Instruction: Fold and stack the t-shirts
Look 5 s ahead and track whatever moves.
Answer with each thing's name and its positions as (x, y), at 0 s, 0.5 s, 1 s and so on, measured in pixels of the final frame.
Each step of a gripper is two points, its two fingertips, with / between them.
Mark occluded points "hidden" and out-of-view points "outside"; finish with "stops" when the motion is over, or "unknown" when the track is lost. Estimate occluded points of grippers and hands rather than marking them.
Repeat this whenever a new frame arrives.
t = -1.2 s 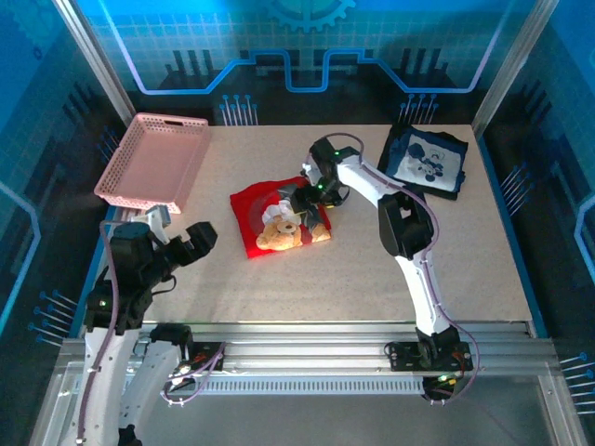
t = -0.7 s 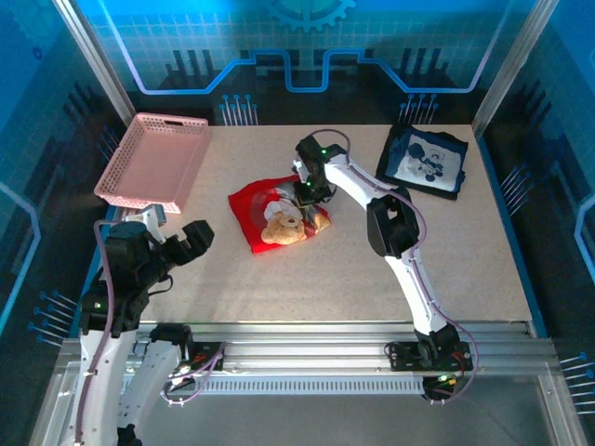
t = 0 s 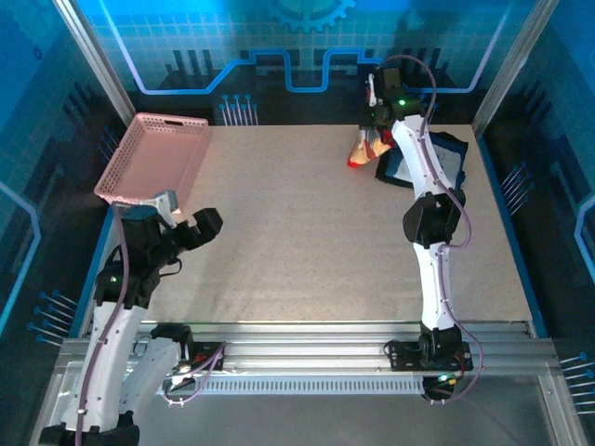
red teddy bear t-shirt: (374, 138) (387, 130) (401, 123) (404, 140) (415, 153) (426, 155) (434, 157) stops
robot's left gripper: (189, 226)/(217, 214) (191, 224)/(218, 213) (191, 225)/(219, 213) (199, 224)/(226, 211) (266, 202)/(294, 196) (297, 200)/(325, 195) (305, 207)/(332, 203) (247, 194)/(275, 185) (183, 227)/(213, 215) (192, 220)/(223, 215) (192, 212)/(223, 210)
robot's right gripper: (369, 119)/(370, 119) (385, 113)/(386, 113) (409, 110)/(410, 110) (412, 142)/(413, 143) (443, 154)/(443, 155) (457, 150)/(458, 151) (451, 161)/(470, 172) (462, 167)/(487, 186) (382, 217)/(412, 217) (392, 213)/(424, 211) (388, 210)/(419, 207)

